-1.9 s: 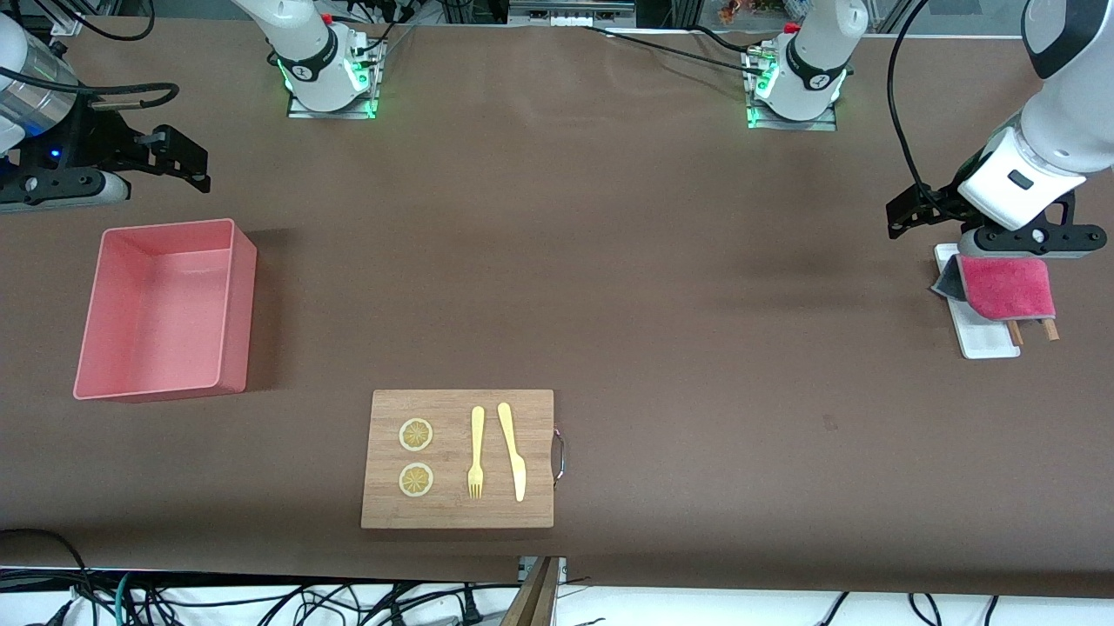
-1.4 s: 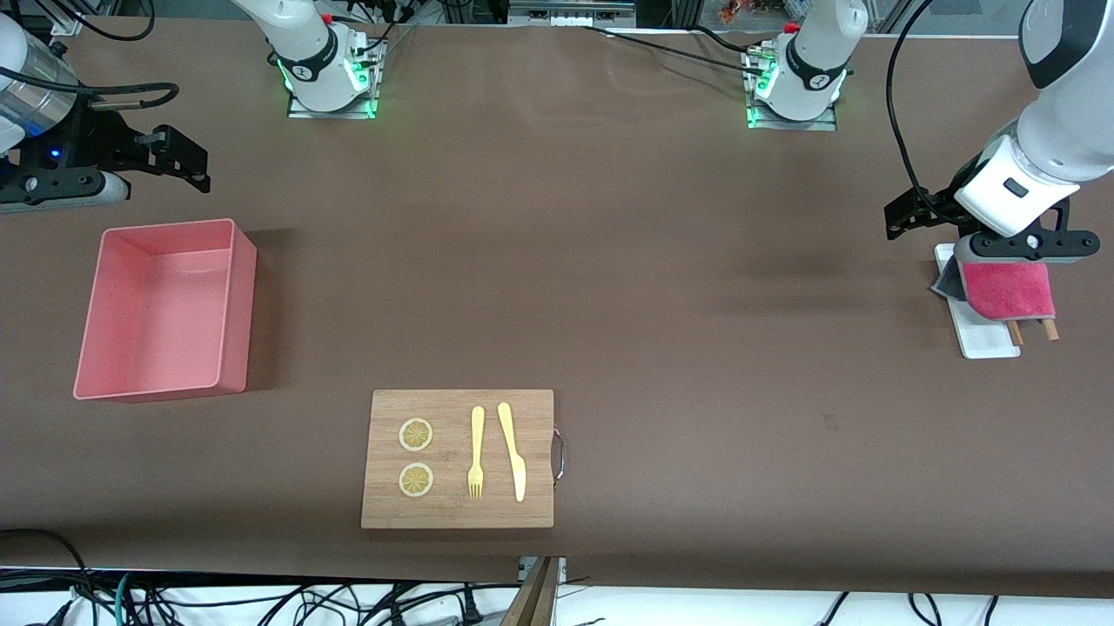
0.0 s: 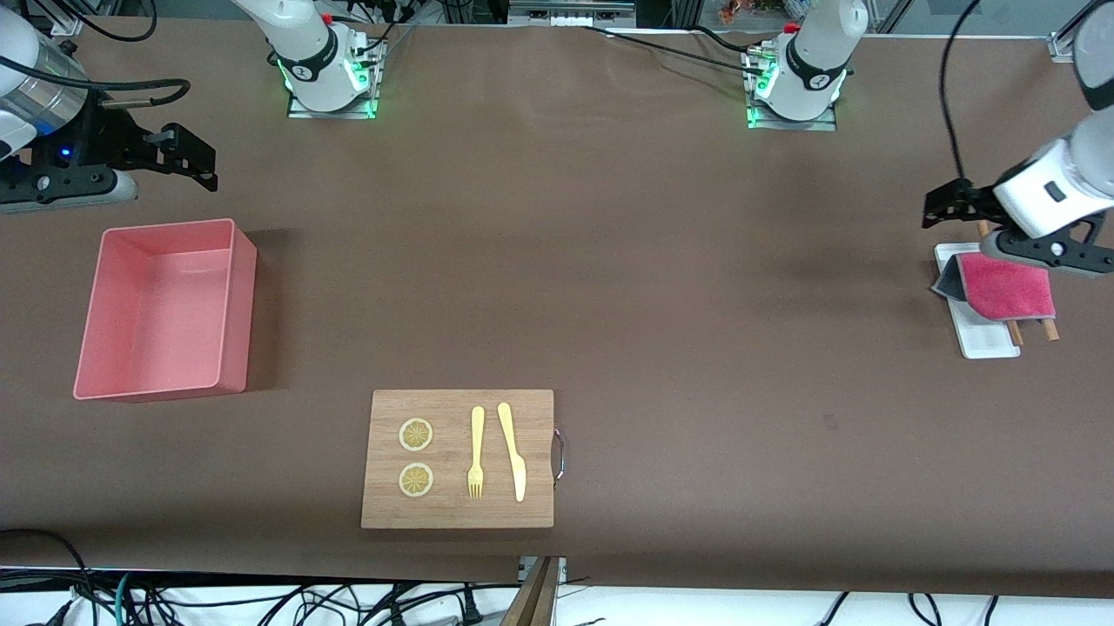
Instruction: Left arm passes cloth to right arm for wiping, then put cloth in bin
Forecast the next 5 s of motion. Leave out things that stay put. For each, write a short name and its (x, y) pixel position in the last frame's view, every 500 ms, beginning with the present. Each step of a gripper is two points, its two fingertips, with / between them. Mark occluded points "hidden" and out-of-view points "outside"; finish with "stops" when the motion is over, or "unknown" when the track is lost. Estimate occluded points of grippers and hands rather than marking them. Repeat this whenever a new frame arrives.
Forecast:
robot's left gripper: (929, 222)/(993, 235) (1053, 230)/(1107, 264) (1107, 263)/outside (1087, 286)/(1110, 332) (1045, 301)/(1055, 347) (1040, 306)/(1049, 346) (1031, 307)/(1039, 341) (1019, 306)/(1022, 330) (1022, 306)/(1026, 327) (1018, 307)/(1022, 330) (1011, 316)/(1013, 328)
robot's right gripper: (139, 192)/(211, 186) (139, 192)/(211, 186) (139, 192)/(211, 185) (139, 192)/(212, 185) (139, 192)/(211, 185) (139, 193)/(212, 186) (182, 221)/(245, 214) (242, 244)/(289, 208) (300, 269)/(326, 219) (343, 290)/(355, 234) (372, 302)/(378, 245)

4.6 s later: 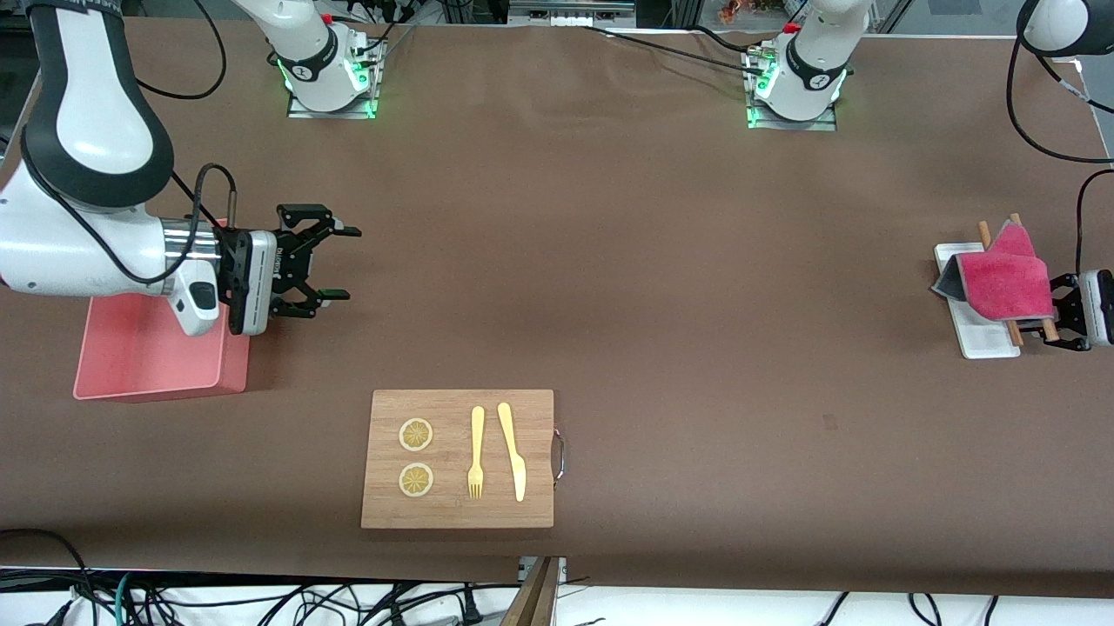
pink and grey cloth: (1003, 280) (1003, 280) (1003, 280) (1016, 277) (967, 276) (904, 274) (841, 273) (764, 279) (683, 287) (605, 293) (588, 270)
robot's left gripper: (1018, 308)/(1021, 331) (1011, 316)/(1013, 327) (1017, 320)/(1017, 321) (1091, 293)/(1091, 294) outside (1070, 207)/(1071, 208) (921, 210)/(922, 211) (739, 229)/(740, 229) (585, 226)/(586, 226) (588, 231)/(589, 231) (588, 211)/(589, 212)
robot's right gripper: (348, 293)/(359, 236) (373, 302)/(380, 245) (386, 302)/(392, 244) (387, 301)/(392, 244) (388, 300)/(391, 243) (398, 303)/(402, 247) (446, 301)/(454, 246) (501, 289)/(513, 236) (555, 265)/(572, 215) (553, 270)/(573, 220) (548, 283)/(570, 231)

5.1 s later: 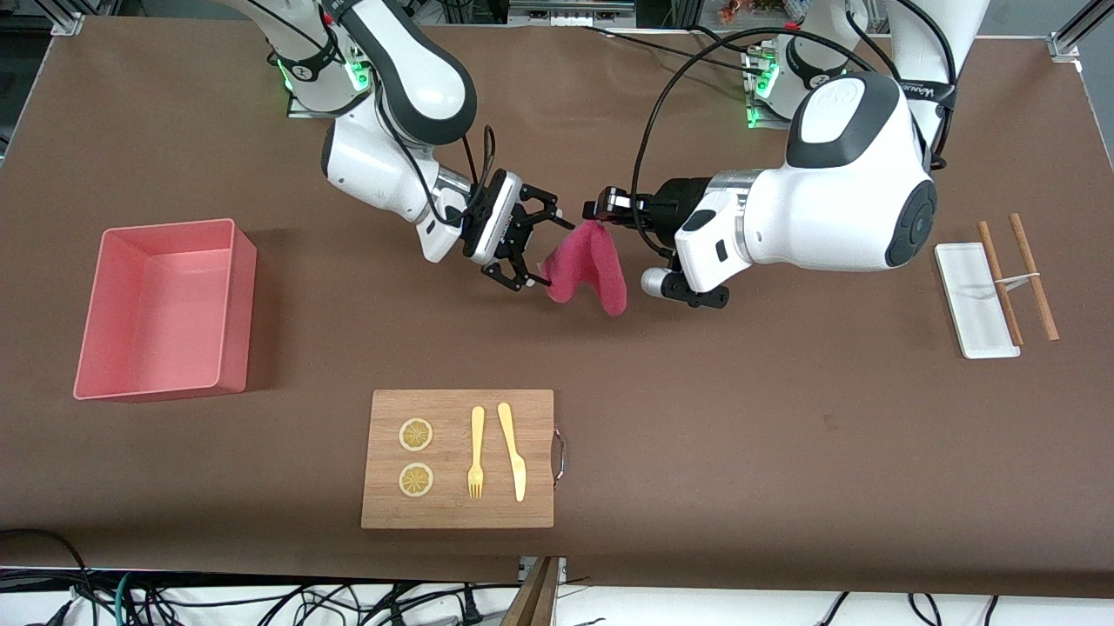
pink and grey cloth: (585, 266) (596, 274) (582, 271) (530, 303) (452, 302) (368, 306) (329, 298) (309, 305) (328, 308) (352, 312) (433, 293)
robot's left gripper: (586, 208)/(587, 208) (588, 207)/(589, 207) (588, 207)/(589, 207) (586, 208)/(608, 216) (665, 251)/(717, 261) (740, 263)/(802, 271) (848, 239)/(920, 250) (913, 211)/(988, 225) (907, 218)/(982, 233) (943, 206)/(1022, 218) (961, 207)/(1041, 217)
robot's right gripper: (550, 282)/(571, 231) (562, 276)/(576, 243) (538, 293)/(539, 292) (513, 304)/(514, 302) (425, 292)/(426, 291) (339, 277)/(339, 277) (275, 271)/(276, 271) (272, 262)/(272, 262) (313, 287)/(314, 287) (392, 285)/(393, 285) (490, 262)/(491, 262)

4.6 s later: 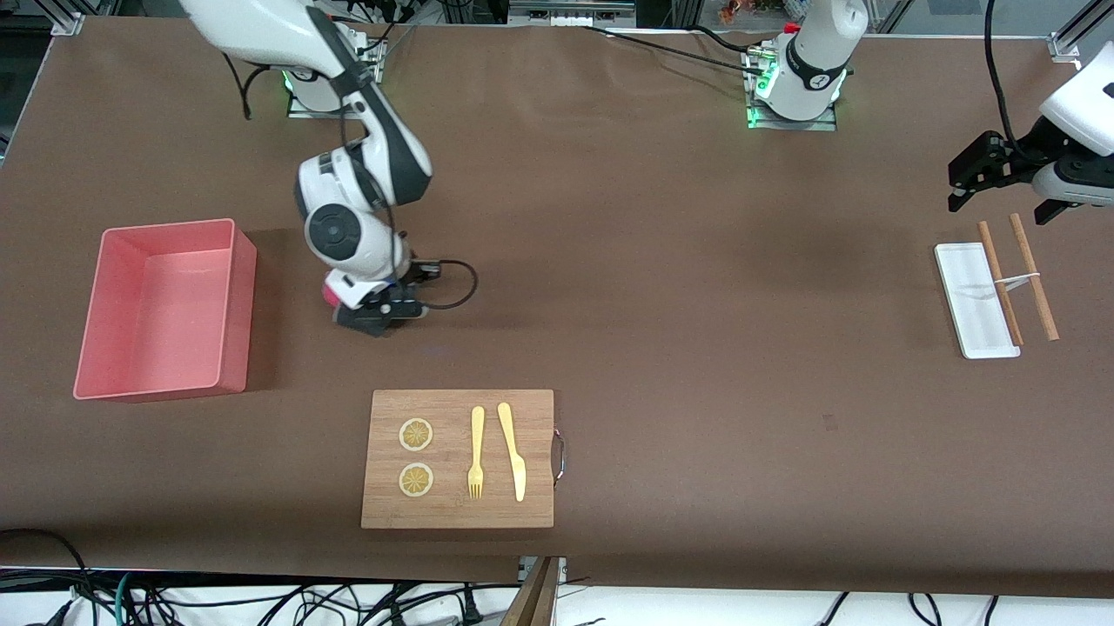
pink and grey cloth: (357, 309) (460, 287) (522, 279) (469, 304) (366, 311) (279, 313) (193, 290) (114, 267) (138, 275) (182, 304) (193, 313)
robot's right gripper: (415, 280)/(416, 280) (514, 257)/(515, 257) (546, 246)/(547, 246) (425, 285)/(425, 285) (297, 300)/(298, 300) (227, 299)/(228, 299) (125, 264)/(126, 264) (50, 225)/(52, 225) (62, 235)/(65, 235) (46, 243)/(87, 238) (45, 228)/(111, 218)

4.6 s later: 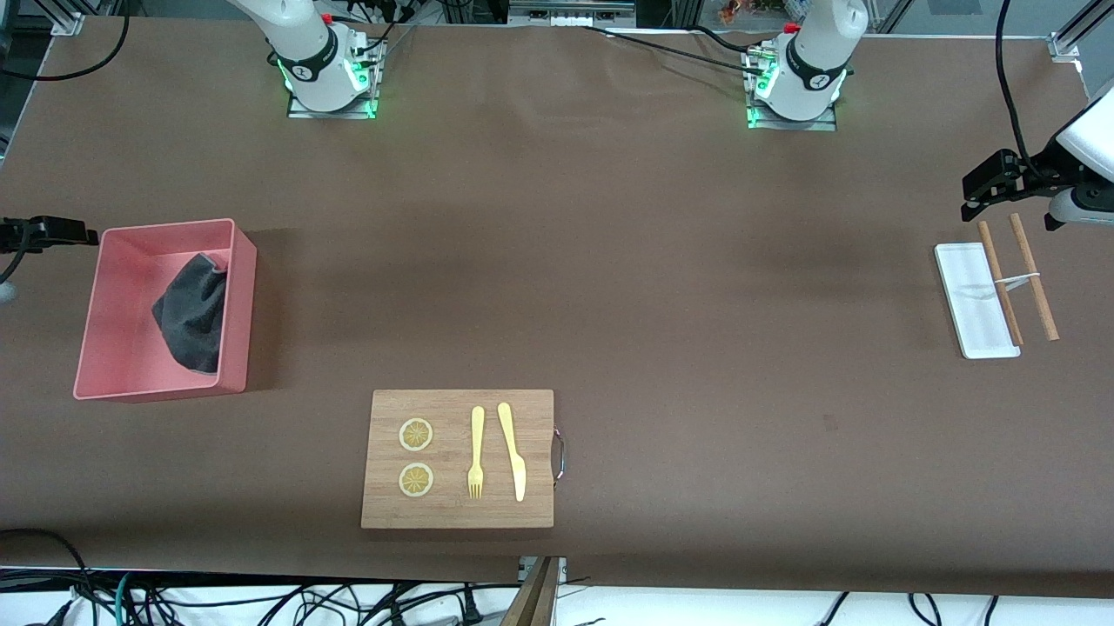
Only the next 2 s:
robot's right gripper: (42, 245)/(95, 238) (56, 216)/(123, 208) (120, 216)/(184, 210) (144, 209)/(207, 204) (147, 206)/(210, 200)

